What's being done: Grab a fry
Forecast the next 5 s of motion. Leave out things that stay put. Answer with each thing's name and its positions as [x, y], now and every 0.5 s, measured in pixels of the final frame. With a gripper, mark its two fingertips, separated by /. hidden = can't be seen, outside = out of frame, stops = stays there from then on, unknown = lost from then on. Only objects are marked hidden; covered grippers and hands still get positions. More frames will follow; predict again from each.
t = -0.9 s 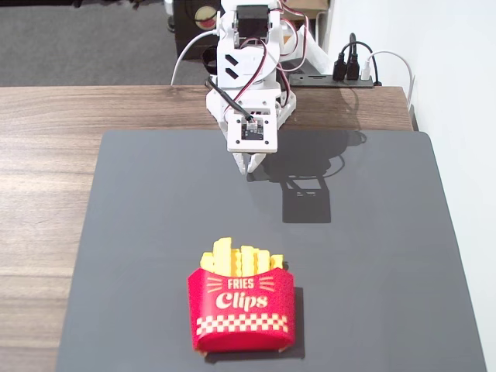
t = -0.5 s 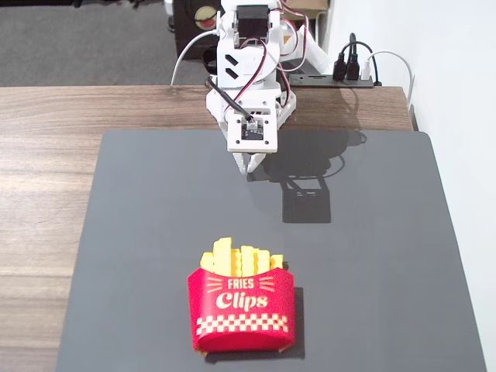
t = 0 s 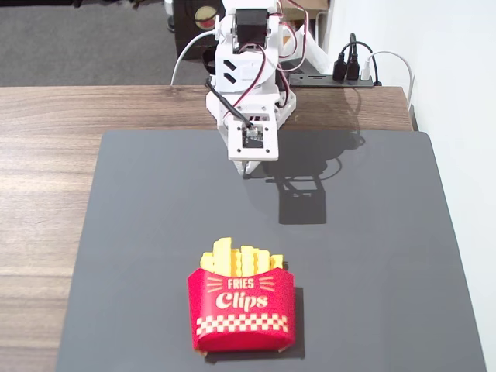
yellow crinkle fry: [223, 277] [223, 277] [223, 277] [223, 277] [223, 277] [223, 277] [222, 277] [221, 277] [223, 277] [226, 268] [232, 241]
gripper: [245, 172]/[245, 172] [243, 162]/[243, 162] [226, 166]/[240, 168] [214, 203]/[237, 205] [217, 232]/[240, 235] [213, 250]/[236, 253] [212, 259]/[224, 260] [218, 260]/[224, 260] [224, 253]/[230, 253] [227, 237]/[233, 238] [234, 210]/[239, 210]

